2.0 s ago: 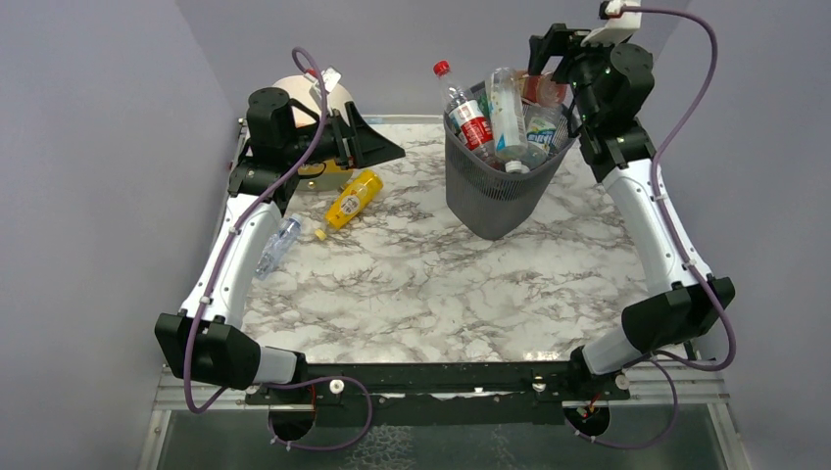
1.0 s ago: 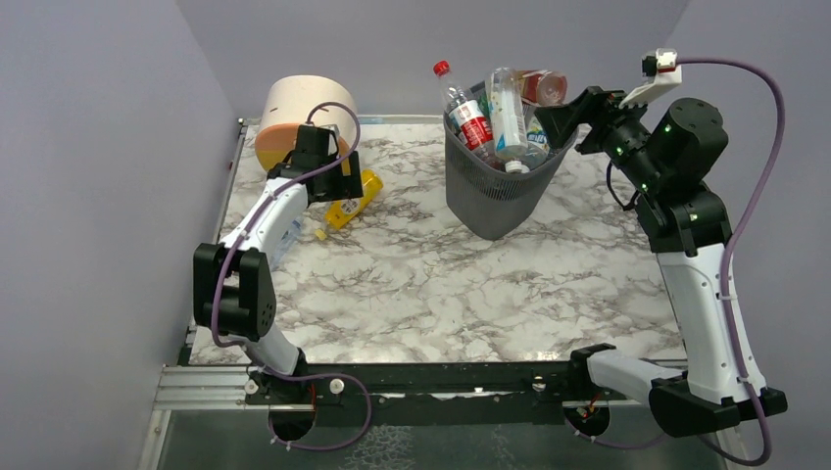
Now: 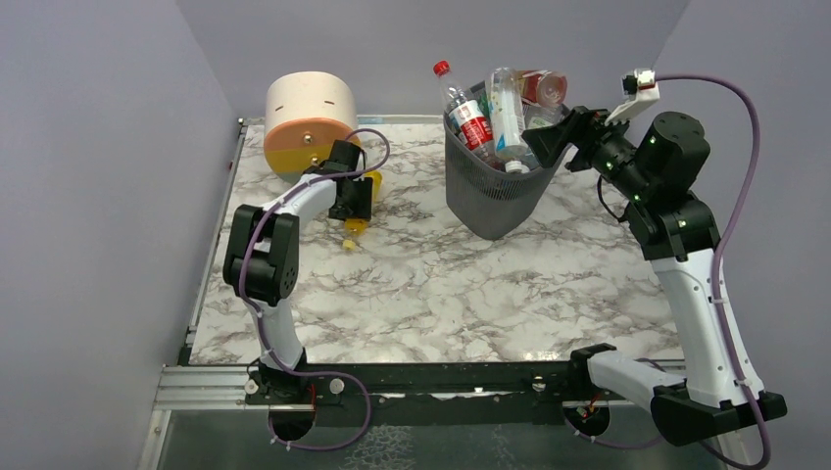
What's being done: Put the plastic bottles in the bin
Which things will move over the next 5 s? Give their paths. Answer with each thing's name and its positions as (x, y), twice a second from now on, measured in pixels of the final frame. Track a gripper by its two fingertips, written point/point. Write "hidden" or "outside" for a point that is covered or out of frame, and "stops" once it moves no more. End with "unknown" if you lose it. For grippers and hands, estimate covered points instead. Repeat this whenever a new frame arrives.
yellow plastic bottle: (362, 205) (399, 186) (425, 179) (440, 184) (449, 192) (460, 183) (505, 139) (564, 99) (597, 88) (600, 90) (594, 97)
left gripper: (348, 218)/(370, 214) (397, 209)/(398, 202) (426, 207)/(418, 199) (438, 212)/(431, 205) (446, 220)/(440, 212) (452, 214)/(445, 208) (435, 186)/(427, 182) (413, 167)/(405, 163) (411, 169)/(403, 165) stops
right gripper: (522, 135)/(547, 166) (507, 148)/(538, 175) (492, 162)/(529, 183) (472, 167)/(502, 180) (457, 163)/(479, 173) (458, 148)/(480, 161) (507, 104)/(529, 133) (563, 72)/(585, 105) (582, 79)/(609, 90) (586, 82)/(613, 92) (583, 86)/(609, 99)

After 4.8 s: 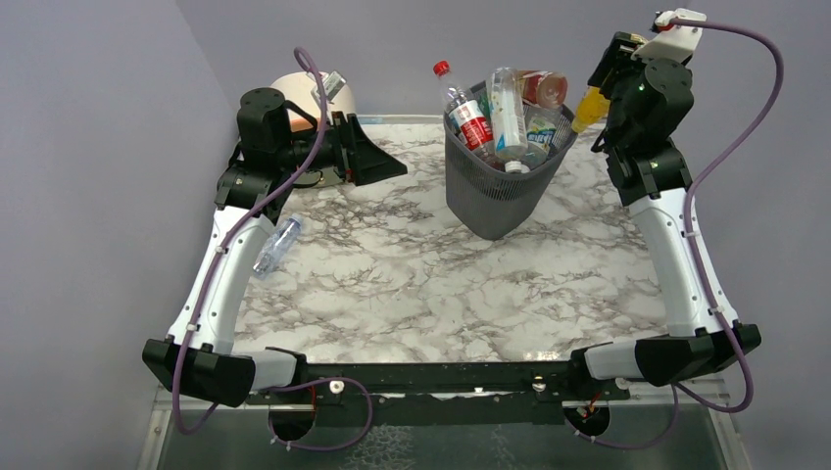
yellow plastic bottle: (601, 91) (582, 105) (573, 118) (573, 116) (574, 112) stops
small clear water bottle: (277, 247) (277, 247) (277, 247) (277, 247) (277, 247) (277, 247) (277, 247) (277, 247) (277, 247) (283, 247) (296, 245)
left gripper: (408, 170)/(400, 166) (406, 170)/(399, 166) (406, 170)/(399, 166) (406, 170)/(399, 166) (404, 170)/(396, 166) (372, 173)/(369, 167) (285, 200)/(304, 185) (271, 225)/(289, 211) (271, 235)/(292, 220) (277, 248)/(302, 227) (291, 259)/(316, 237)
right gripper: (590, 82)/(615, 93) (573, 93)/(599, 106) (562, 106)/(590, 119) (566, 98)/(599, 112) (579, 83)/(612, 98) (584, 81)/(610, 100) (557, 106)/(573, 138) (543, 121)/(567, 156) (530, 137)/(558, 167) (516, 149)/(546, 173) (504, 156)/(537, 177)

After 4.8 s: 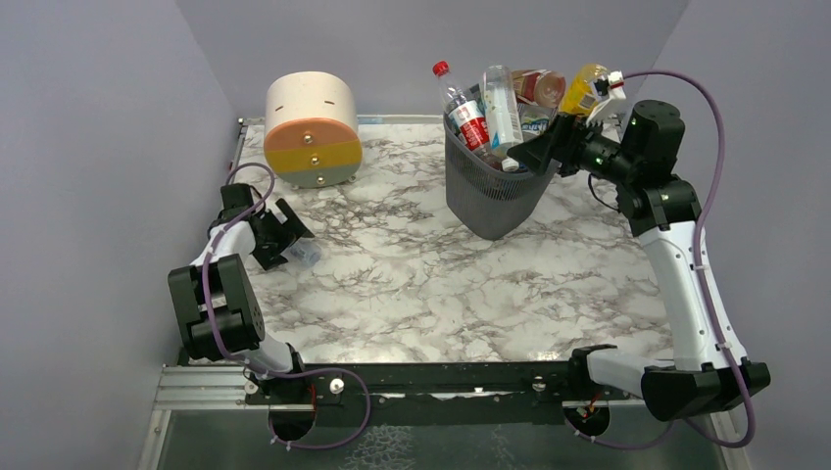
small clear water bottle: (293, 247) (299, 242) (306, 232) (309, 224) (309, 225) (309, 226) (309, 226) (312, 226) (327, 214) (366, 197) (384, 183)
left gripper: (287, 261)/(314, 236) (298, 256)/(319, 239) (305, 260)/(323, 245) (306, 266)/(327, 248) (309, 261)/(337, 240) (303, 229)/(324, 218) (299, 237)/(322, 229) (300, 247)/(323, 241) (319, 243)/(334, 236) (369, 224)/(361, 218) (386, 215)/(378, 208)
right gripper: (508, 152)/(539, 174) (499, 161)/(533, 180) (496, 166)/(531, 184) (496, 166)/(531, 184) (495, 167)/(531, 184) (492, 169)/(529, 184) (491, 168)/(527, 184) (490, 168)/(526, 184) (486, 171)/(522, 186) (453, 186)/(487, 198) (407, 187)/(430, 194)

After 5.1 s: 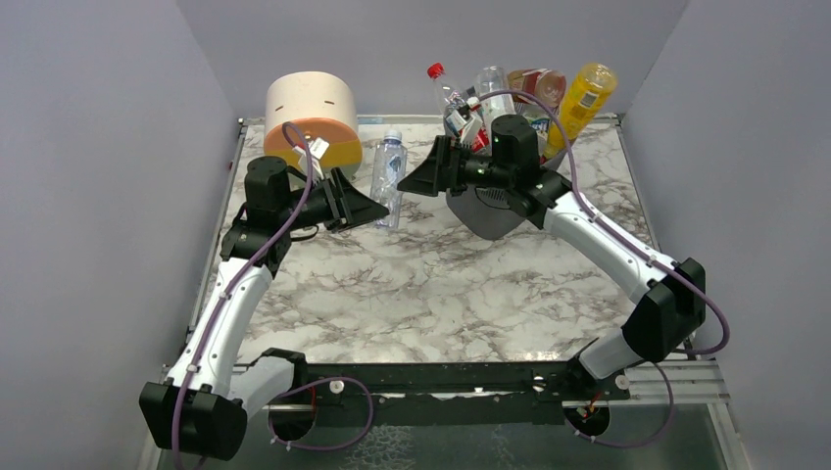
small clear water bottle: (388, 180) (390, 187) (394, 183) (430, 135) (466, 97) (507, 95) (547, 94) (539, 102) (534, 108) stops
right gripper: (397, 187)/(418, 193) (378, 184)/(399, 192) (378, 180)/(400, 190) (413, 134)/(435, 155) (449, 96)/(473, 122) (493, 88)/(521, 96) (522, 89)/(560, 91) (515, 100)/(552, 101) (509, 106)/(548, 107) (503, 106)/(548, 109) (496, 109)/(553, 109)

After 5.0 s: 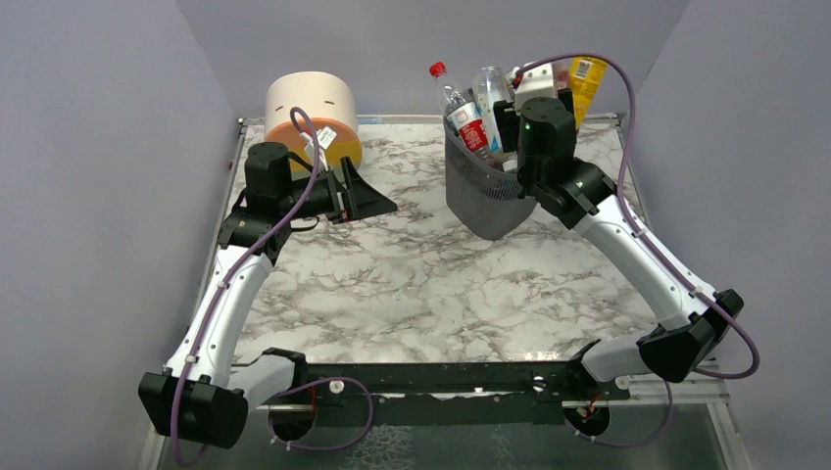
left gripper: (397, 208)/(390, 203) (397, 208)/(390, 203) (396, 206)/(389, 201) (388, 208)/(385, 202) (365, 234)/(379, 226) (344, 234)/(364, 224) (280, 224)/(330, 208) (261, 226)/(319, 211) (252, 222)/(310, 210) (261, 220)/(318, 217) (266, 217)/(322, 218)
right gripper: (496, 109)/(553, 109) (501, 130)/(551, 127) (506, 147)/(543, 151) (500, 186)/(534, 197) (500, 237)/(532, 249) (516, 256)/(543, 263) (542, 257)/(592, 266) (543, 254)/(603, 261) (535, 242)/(594, 246) (523, 238)/(580, 239) (519, 238)/(576, 238)

